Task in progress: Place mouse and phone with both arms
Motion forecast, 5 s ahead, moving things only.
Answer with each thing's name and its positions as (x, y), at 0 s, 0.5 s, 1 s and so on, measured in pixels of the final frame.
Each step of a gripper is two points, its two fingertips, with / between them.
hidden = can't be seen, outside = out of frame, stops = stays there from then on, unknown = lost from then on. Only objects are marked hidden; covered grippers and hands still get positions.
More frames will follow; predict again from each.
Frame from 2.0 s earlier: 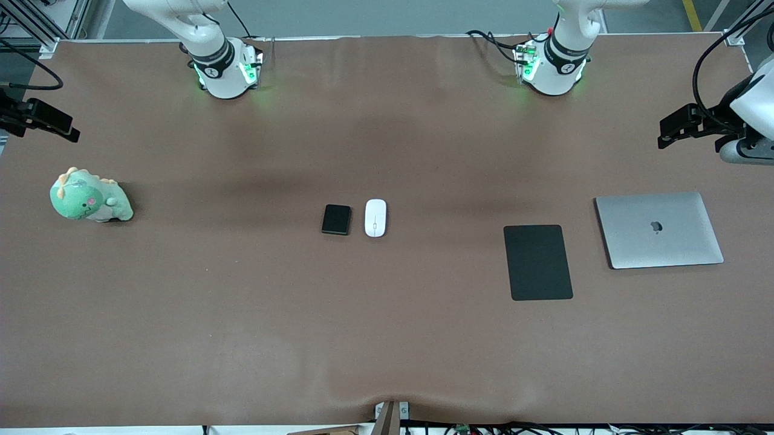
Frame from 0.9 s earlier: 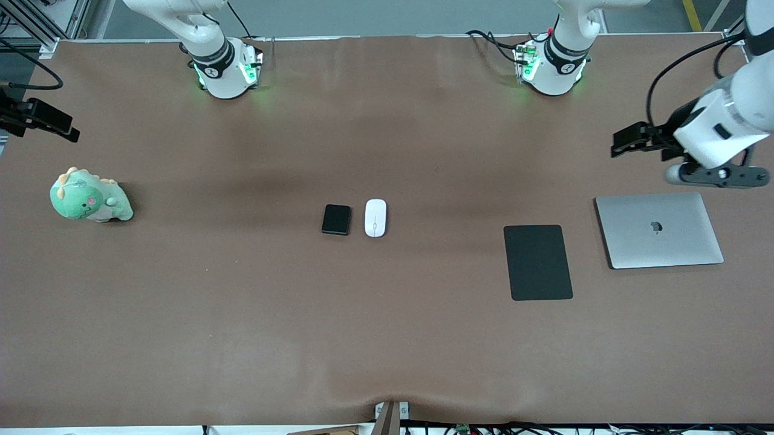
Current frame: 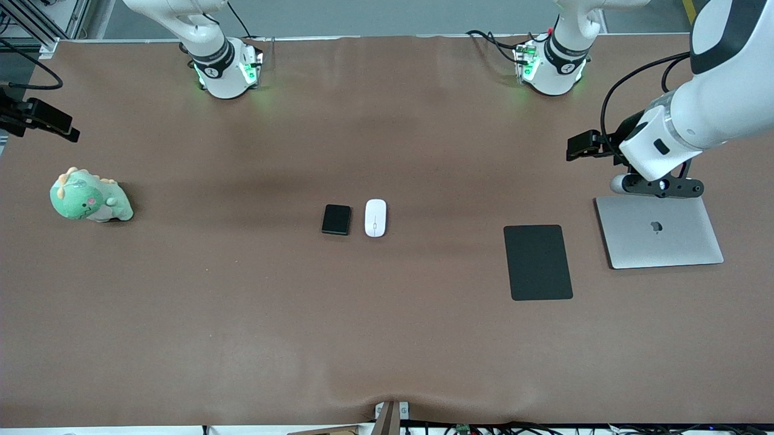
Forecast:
robot's left gripper: (569, 157)/(613, 161) (541, 169)/(585, 175) (469, 198)/(509, 201) (393, 199)/(430, 200) (364, 193)/(399, 194) (358, 199)/(390, 201) (359, 208)/(390, 210) (362, 219)/(393, 220) (366, 223)/(386, 224) (417, 256)/(439, 255) (518, 279)/(539, 279)
robot's right gripper: (27, 133)/(76, 137) (27, 133)/(76, 137) (27, 133)/(76, 137) (27, 133)/(77, 137) (26, 133)/(76, 137) (40, 144)/(88, 149) (60, 166)/(106, 171) (82, 193)/(124, 197) (99, 205)/(139, 209) (127, 207)/(165, 209) (174, 211)/(212, 215)

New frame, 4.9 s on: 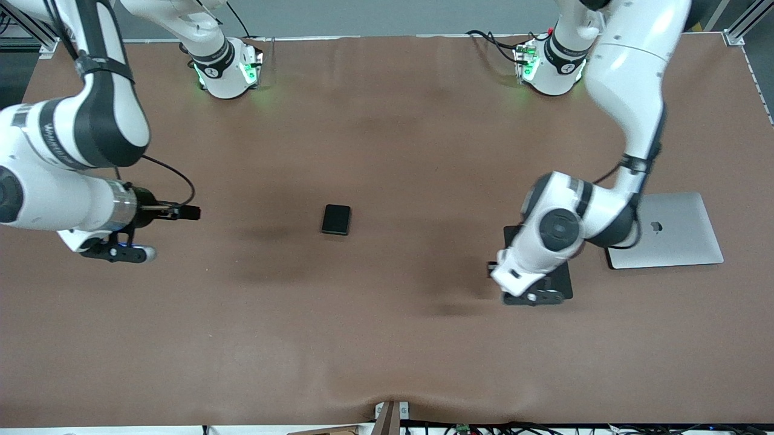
small black phone: (336, 219) (336, 219) (336, 219) (336, 219) (336, 219) (336, 219) (336, 219) (332, 220) (321, 224) (302, 228) (265, 234)
robot's left gripper: (498, 277)/(521, 277) (511, 267)/(531, 269) (531, 272)/(551, 274) (525, 268)/(555, 271) (542, 269)/(578, 272) (583, 246)/(627, 247) (647, 195)/(697, 198) (666, 150)/(720, 158) (675, 153)/(728, 159) (685, 147)/(741, 152) (703, 153)/(758, 155)
robot's right gripper: (159, 210)/(197, 213) (215, 211)/(252, 216) (260, 216)/(295, 222) (290, 219)/(323, 225) (312, 221)/(343, 226) (320, 222)/(350, 227) (325, 220)/(350, 225) (327, 220)/(351, 224) (323, 219)/(348, 224) (291, 227)/(315, 234) (254, 234)/(279, 240)

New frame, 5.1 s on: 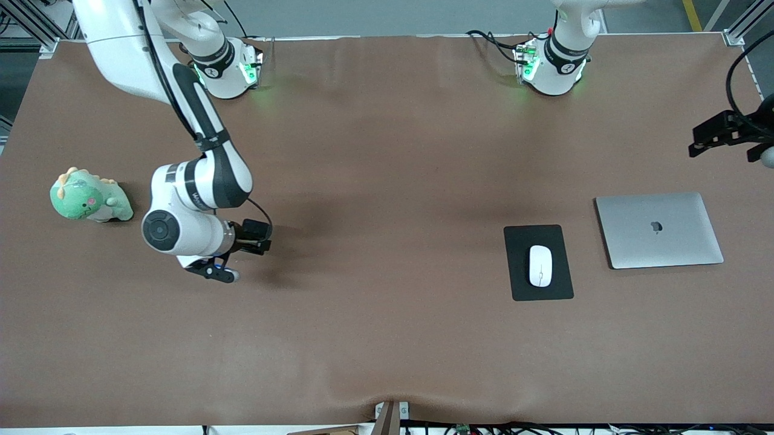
small black phone: (254, 236) (221, 237) (187, 233) (172, 229) stops
robot's left gripper: (694, 153)/(748, 157) (667, 153)/(721, 161) stops
robot's right gripper: (243, 236)/(267, 243) (208, 237)/(233, 243) (176, 235)/(200, 239) (158, 232)/(182, 234) (163, 230)/(187, 233) (155, 230)/(184, 233) (145, 240)/(175, 242) (114, 246)/(147, 248) (63, 237)/(103, 239) (27, 211)/(72, 212) (15, 170)/(64, 168)

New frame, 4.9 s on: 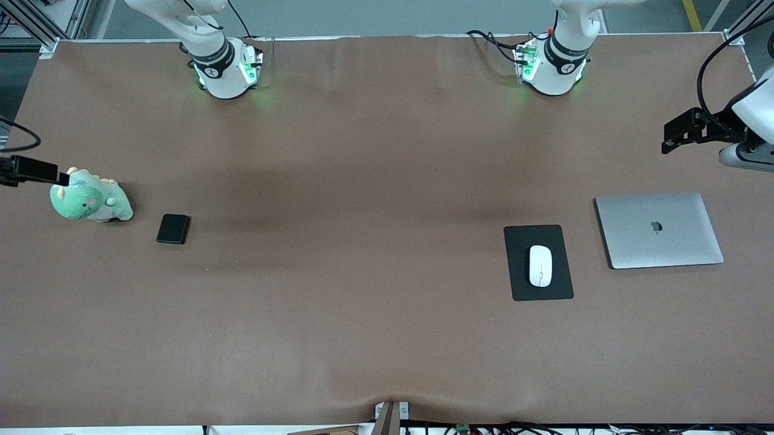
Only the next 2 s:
robot's right gripper: (20, 181)/(67, 180) outside/(53, 126) outside/(49, 117) stops

